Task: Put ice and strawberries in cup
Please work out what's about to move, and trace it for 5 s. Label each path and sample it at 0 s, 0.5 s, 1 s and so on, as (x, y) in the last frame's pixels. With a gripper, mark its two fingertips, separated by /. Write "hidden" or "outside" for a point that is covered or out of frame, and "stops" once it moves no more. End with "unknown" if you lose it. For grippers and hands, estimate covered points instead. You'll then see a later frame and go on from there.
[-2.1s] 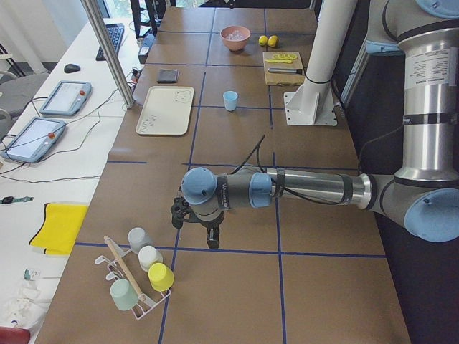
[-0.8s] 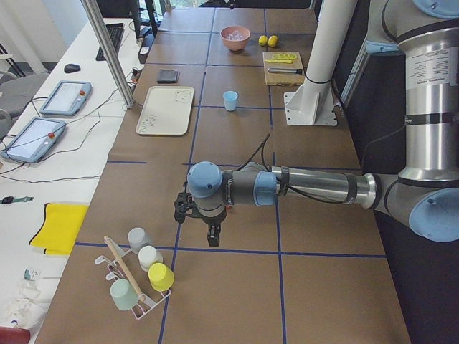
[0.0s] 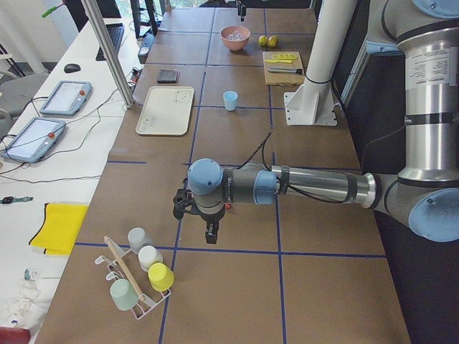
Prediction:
clear ice cube: (238, 35) (238, 35) (238, 35) (238, 35) (238, 35) (238, 35) (237, 35) (234, 33) (231, 31) (229, 49) (228, 69)
robot's left gripper: (214, 238)/(218, 213) (214, 236)/(217, 211) (214, 236)/(217, 210) (214, 235)/(217, 210) (214, 235)/(217, 209) (213, 234)/(217, 209) (213, 234)/(217, 209) (213, 234)/(217, 209) (214, 226)/(218, 201) (215, 225)/(220, 200) (216, 223)/(221, 198)
robot's right gripper: (243, 23)/(240, 17) (241, 28)/(238, 22) (241, 31)/(237, 26) (239, 35)/(236, 29) (240, 36)/(236, 31) (241, 37)/(237, 32) (239, 36)/(238, 35) (238, 29)/(237, 28) (233, 25)/(232, 24) (229, 49)/(229, 49) (230, 81)/(231, 80)

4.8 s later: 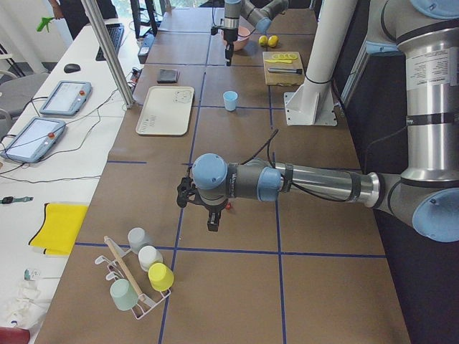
clear ice cube: (228, 65) (228, 73) (228, 81) (228, 89) hidden hidden hidden hidden hidden hidden hidden
robot's right gripper: (229, 68)/(230, 67) (231, 89)/(232, 87) (231, 95)/(233, 92) (230, 93)/(232, 89) (224, 61)/(227, 58) (229, 38)/(229, 34) (235, 33)/(234, 29) (236, 36)/(235, 31) (237, 38)/(236, 33) (238, 40)/(238, 36) (239, 41)/(238, 37)

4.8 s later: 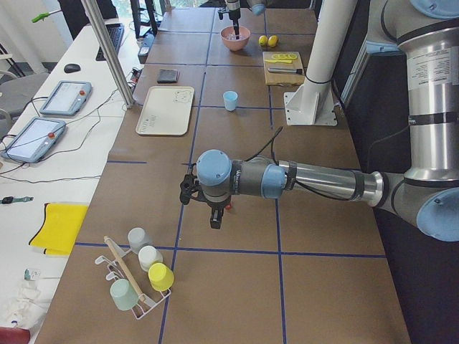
clear ice cube: (237, 38) (237, 37) (237, 37) (235, 44) (230, 59) (226, 75) (225, 86) (227, 92) hidden hidden hidden
robot's right gripper: (239, 41)/(238, 36) (239, 41)/(238, 38) (239, 41)/(239, 39) (235, 31)/(235, 30) (228, 39)/(228, 38) (227, 73)/(229, 72) (224, 91)/(226, 90) (228, 95)/(229, 94) (228, 96)/(231, 92) (225, 73)/(229, 70) (224, 38)/(226, 34)

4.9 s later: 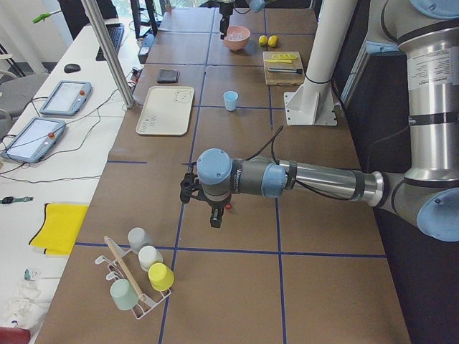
clear ice cube: (233, 39) (233, 39) (233, 39) (233, 39) (233, 39) (233, 39) (233, 39) (231, 39) (227, 40) (224, 41) (226, 56)
robot's right gripper: (223, 42)/(225, 39) (230, 32)/(228, 27) (231, 34)/(227, 29) (232, 39)/(228, 33) (234, 41)/(230, 35) (234, 41)/(231, 36) (234, 41)/(232, 37) (233, 39)/(232, 37) (231, 34)/(230, 32) (224, 40)/(224, 38) (227, 58)/(228, 57)

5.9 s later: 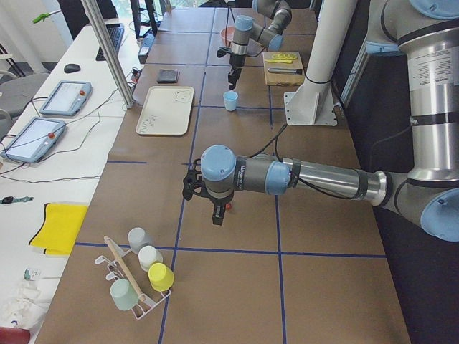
robot's left gripper: (220, 219)/(225, 194) (220, 219)/(225, 194) (220, 219)/(225, 194) (221, 219)/(225, 195) (216, 216)/(221, 194) (222, 208)/(224, 190) (225, 209)/(226, 192) (228, 213)/(228, 198) (228, 206)/(228, 200) (222, 163)/(221, 157) (232, 104)/(230, 99)
robot's right gripper: (232, 91)/(234, 90) (231, 96)/(232, 94) (230, 97)/(234, 92) (229, 88)/(233, 85) (228, 54)/(234, 51) (229, 42)/(234, 38) (229, 41)/(233, 37) (229, 41)/(233, 37) (229, 41)/(233, 37) (228, 32)/(232, 28) (230, 26)/(232, 22)

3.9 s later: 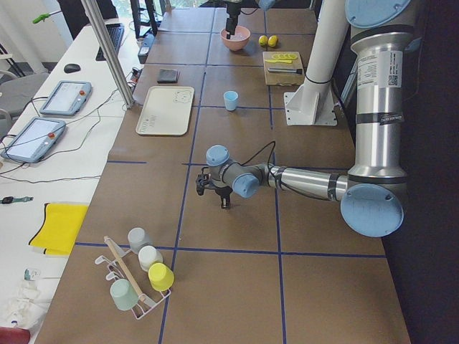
robot's left gripper: (228, 208)/(228, 202) (223, 173)/(223, 167) (229, 110)/(228, 104) (235, 95)/(234, 90) (234, 94)/(233, 89) (231, 95)/(230, 86) (229, 95)/(227, 82) (216, 111)/(215, 96) (199, 159)/(204, 143) (194, 212)/(204, 194) (215, 235)/(222, 214)
robot's right gripper: (229, 41)/(233, 37) (228, 34)/(232, 30) (229, 26)/(232, 22) (230, 26)/(232, 21) (230, 26)/(232, 21) (230, 26)/(232, 21) (230, 25)/(232, 21) (226, 14)/(228, 9) (227, 1)/outside outside outside

